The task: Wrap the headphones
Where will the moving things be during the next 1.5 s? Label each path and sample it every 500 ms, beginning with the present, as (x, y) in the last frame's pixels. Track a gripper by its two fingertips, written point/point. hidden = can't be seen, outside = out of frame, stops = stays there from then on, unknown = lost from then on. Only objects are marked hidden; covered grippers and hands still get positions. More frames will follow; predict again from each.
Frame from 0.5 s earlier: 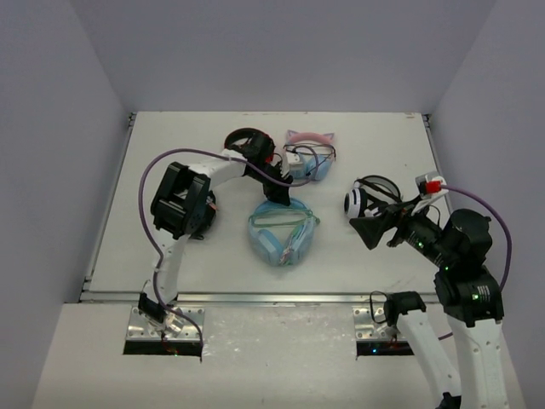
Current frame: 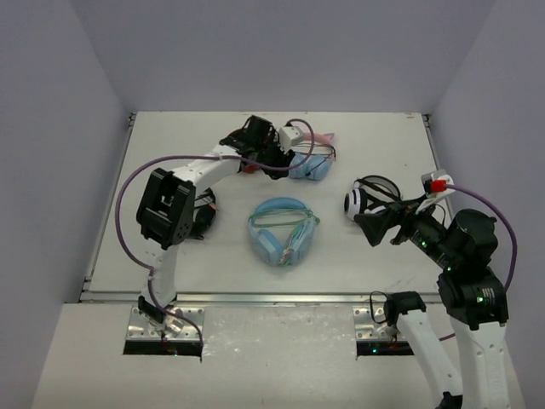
robot's left gripper: (282, 169)/(287, 175) (162, 142)/(197, 131) (125, 190)/(160, 173) (124, 207)/(158, 190)
robot's right gripper: (357, 214)/(386, 203) (378, 216)/(414, 214) (383, 224)/(420, 222) (382, 225)/(418, 224)

